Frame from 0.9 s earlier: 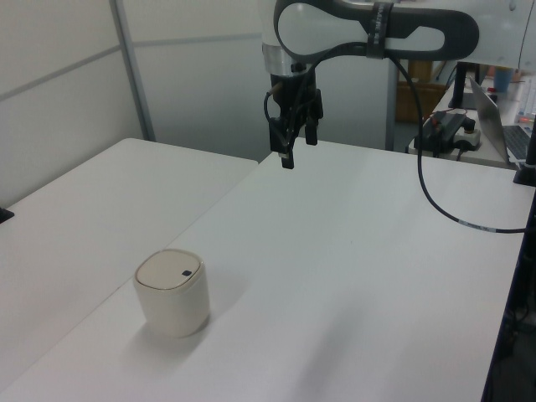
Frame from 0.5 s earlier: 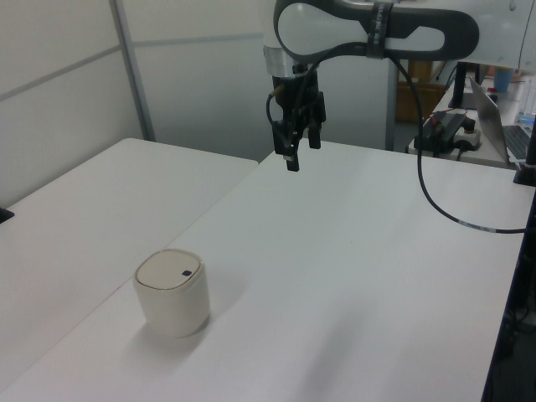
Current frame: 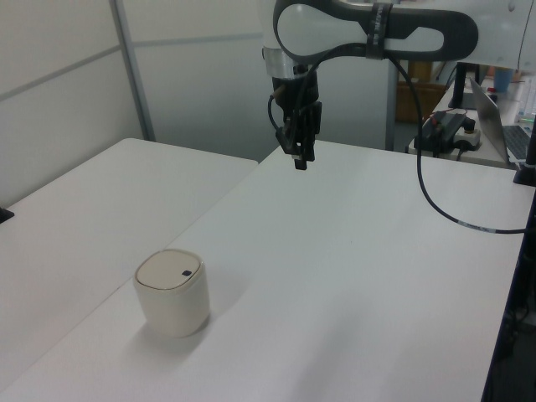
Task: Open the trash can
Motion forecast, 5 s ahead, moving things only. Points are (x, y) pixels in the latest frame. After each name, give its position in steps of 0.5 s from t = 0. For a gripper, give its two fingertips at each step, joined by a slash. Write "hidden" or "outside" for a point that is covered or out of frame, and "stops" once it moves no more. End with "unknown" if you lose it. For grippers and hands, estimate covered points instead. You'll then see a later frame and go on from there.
cream trash can lid: (168, 270) (168, 270) (168, 270) (168, 270) (168, 270) (168, 270) (165, 266) (149, 248) (146, 245) stops
gripper: (310, 160)/(302, 169) (303, 165)/(303, 165) (269, 183)/(269, 183) (218, 230)/(217, 230) (189, 262)/(189, 262) (185, 272)/(185, 272) (184, 269)/(184, 269) (184, 224)/(184, 225) (225, 197)/(225, 197) (261, 182)/(261, 183) (289, 171)/(284, 175)

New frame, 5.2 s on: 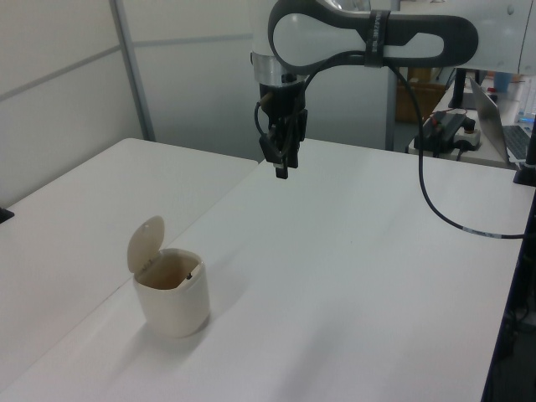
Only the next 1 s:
gripper: (292, 168)/(283, 177) (299, 156)/(279, 177) (299, 155)/(278, 177)

